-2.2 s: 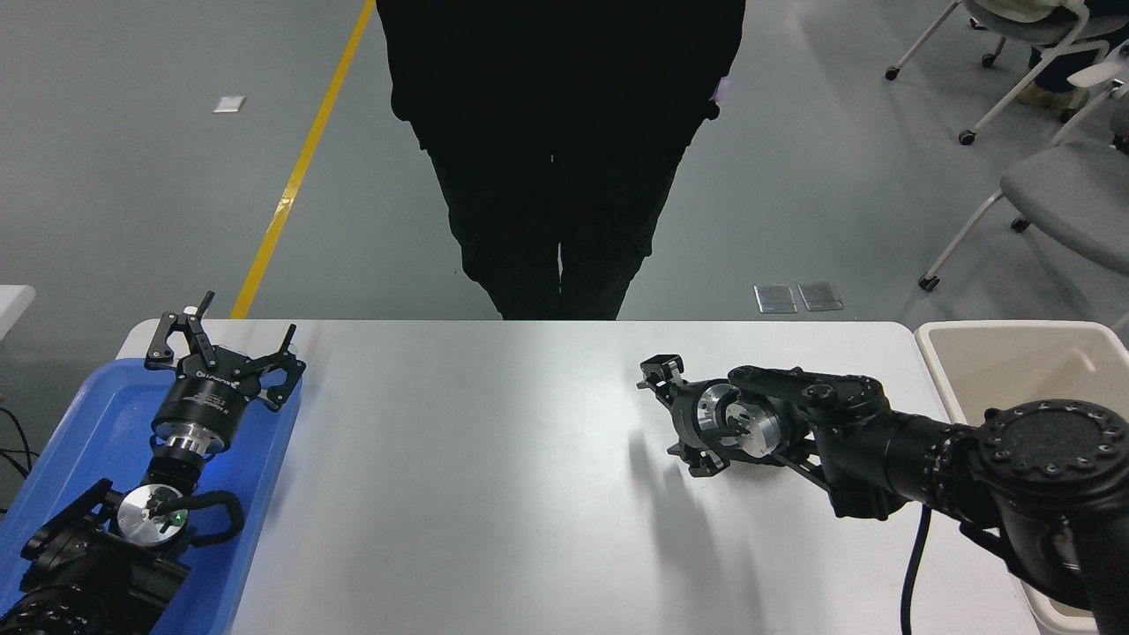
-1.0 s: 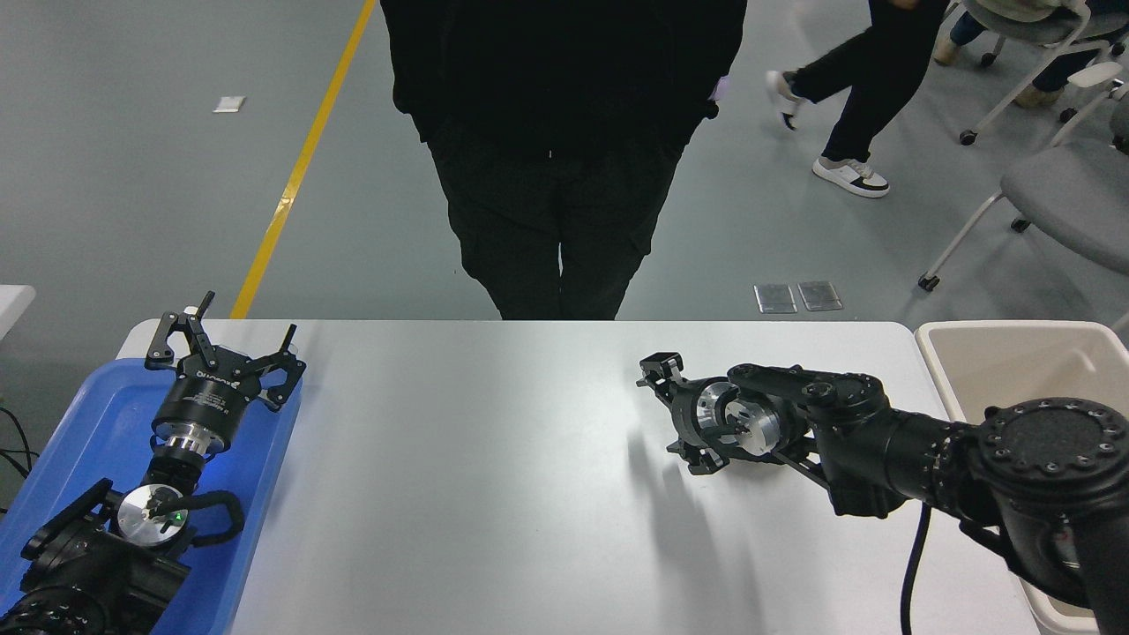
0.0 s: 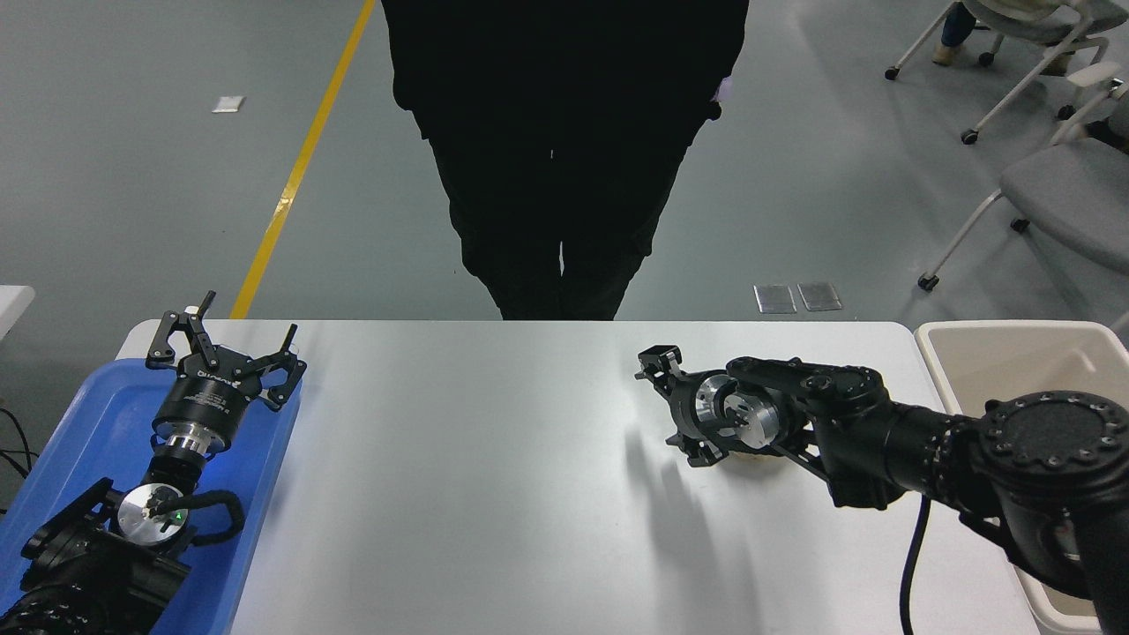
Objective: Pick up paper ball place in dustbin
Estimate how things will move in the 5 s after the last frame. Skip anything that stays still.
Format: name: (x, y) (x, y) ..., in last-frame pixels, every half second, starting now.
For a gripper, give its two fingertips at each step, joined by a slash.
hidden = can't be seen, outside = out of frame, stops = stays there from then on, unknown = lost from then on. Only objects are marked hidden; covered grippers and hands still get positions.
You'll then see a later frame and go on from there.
robot's right gripper: (647, 383)/(674, 443) (620, 393)/(667, 443) (698, 366)/(763, 400) (756, 323)/(846, 328) (771, 297)/(875, 289) (763, 315)/(857, 313) (741, 377)/(819, 377) (723, 406)/(793, 409) (731, 414)/(794, 421) (742, 419)/(804, 429) (745, 439)/(800, 451)

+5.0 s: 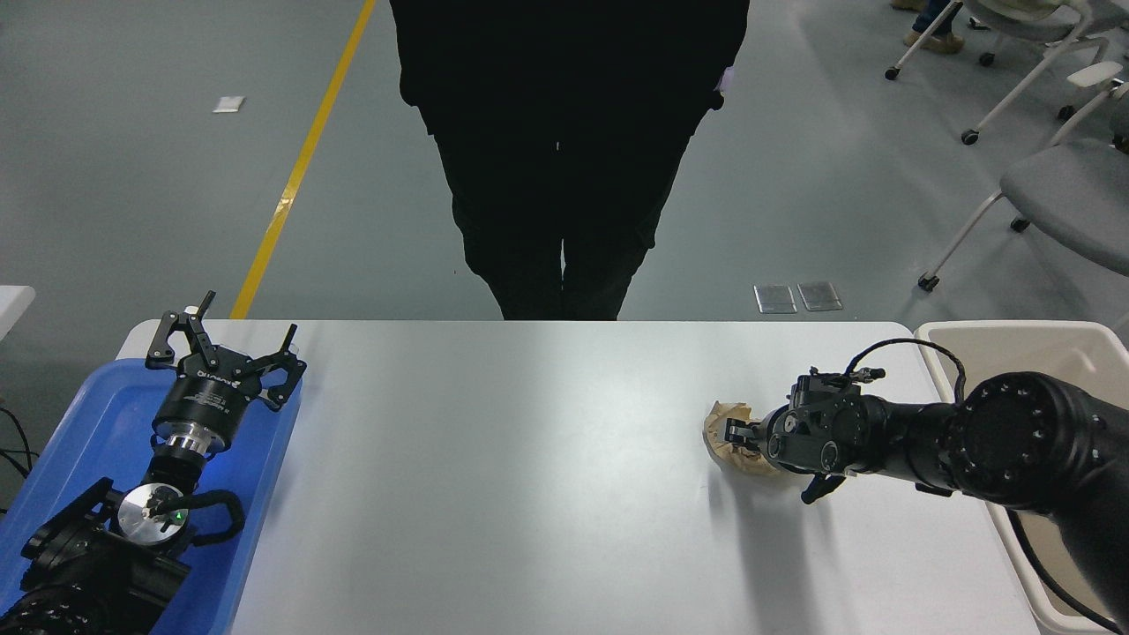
crumpled brown paper ball: (743, 439) (751, 444) (743, 437) (757, 397) (774, 282) (795, 149) (949, 163) (1073, 190) hidden hidden hidden
robot's right gripper: (745, 439)/(800, 451) (762, 453)/(762, 453) (750, 444)/(750, 444) (765, 406)/(765, 406) (785, 289)/(785, 289) (801, 157)/(801, 157) (958, 177)/(958, 177) outside outside outside outside

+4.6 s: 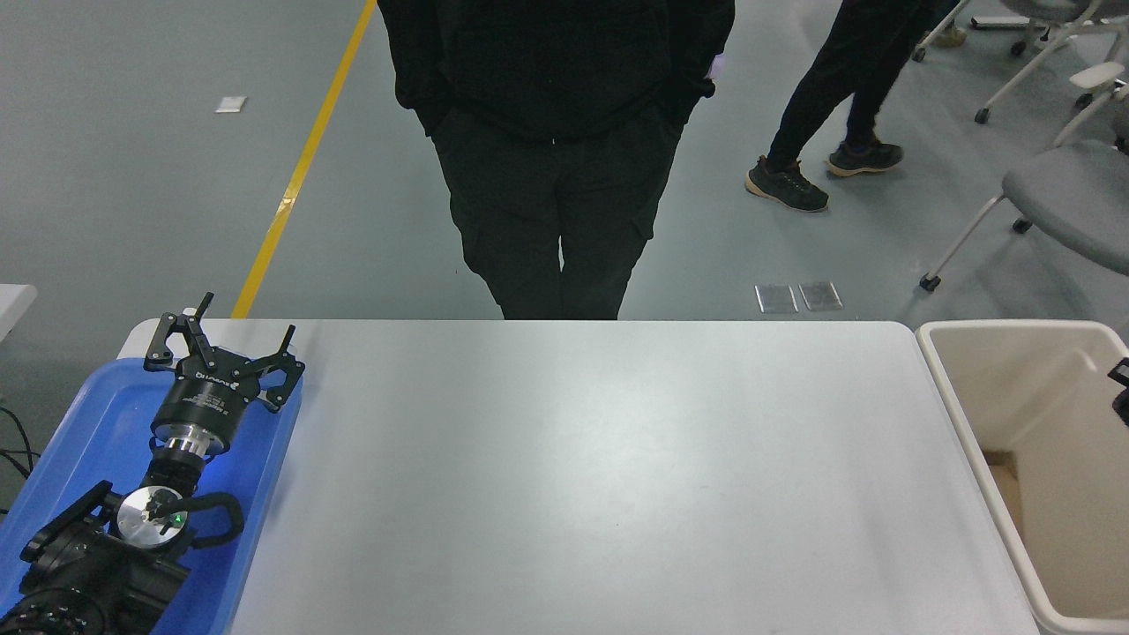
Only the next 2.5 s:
robot's right gripper: outside outside outside outside (1091, 393)/outside (1025, 361)/(1123, 400)

